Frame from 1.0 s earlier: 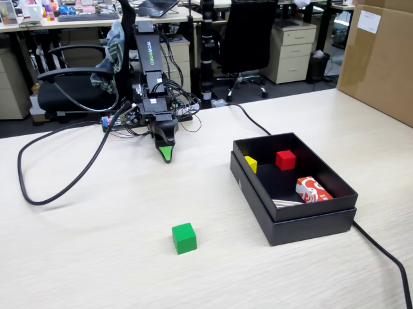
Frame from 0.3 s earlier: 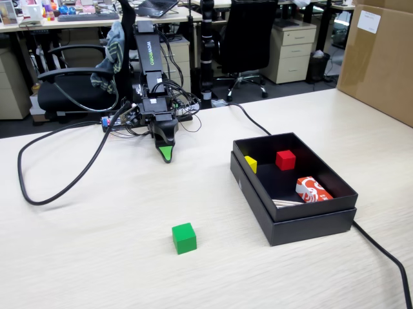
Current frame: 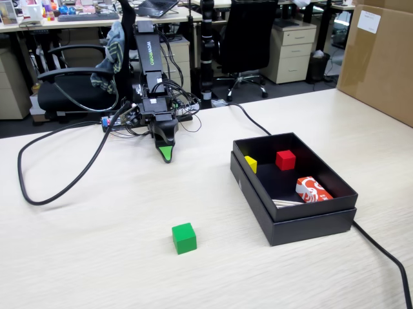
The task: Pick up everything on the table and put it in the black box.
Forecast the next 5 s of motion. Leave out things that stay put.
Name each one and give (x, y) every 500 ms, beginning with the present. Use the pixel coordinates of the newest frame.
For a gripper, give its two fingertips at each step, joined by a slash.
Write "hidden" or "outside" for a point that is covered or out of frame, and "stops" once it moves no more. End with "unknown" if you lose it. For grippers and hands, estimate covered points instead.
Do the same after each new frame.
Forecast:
green cube: (184, 238) (184, 238) (184, 238) (184, 238) (184, 238) (184, 238) (184, 238) (184, 238) (183, 234) (187, 210) (221, 154)
black robot gripper: (168, 162)/(168, 160) (168, 162)/(168, 160) (168, 162)/(168, 160) (171, 170)/(172, 167) (173, 178)/(177, 173) (176, 186)/(181, 179) (177, 220)/(184, 224) (179, 229)/(186, 237) (180, 229)/(187, 239) (185, 210)/(191, 219) (218, 158)/(230, 163)

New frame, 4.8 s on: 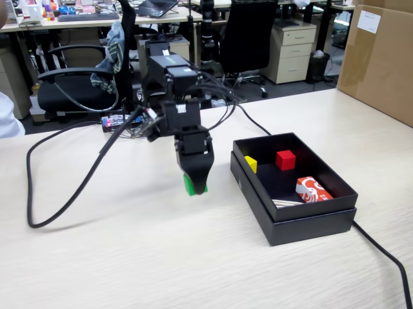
green cube: (195, 182) (261, 112) (264, 145) (267, 177) stops
black robot gripper: (192, 185)/(199, 193) (257, 117)/(276, 118) (259, 147)/(277, 149) (261, 178)/(279, 180) (234, 142)/(256, 140) (191, 130)/(200, 121) (173, 148)/(176, 139) (172, 159)/(172, 156) stops

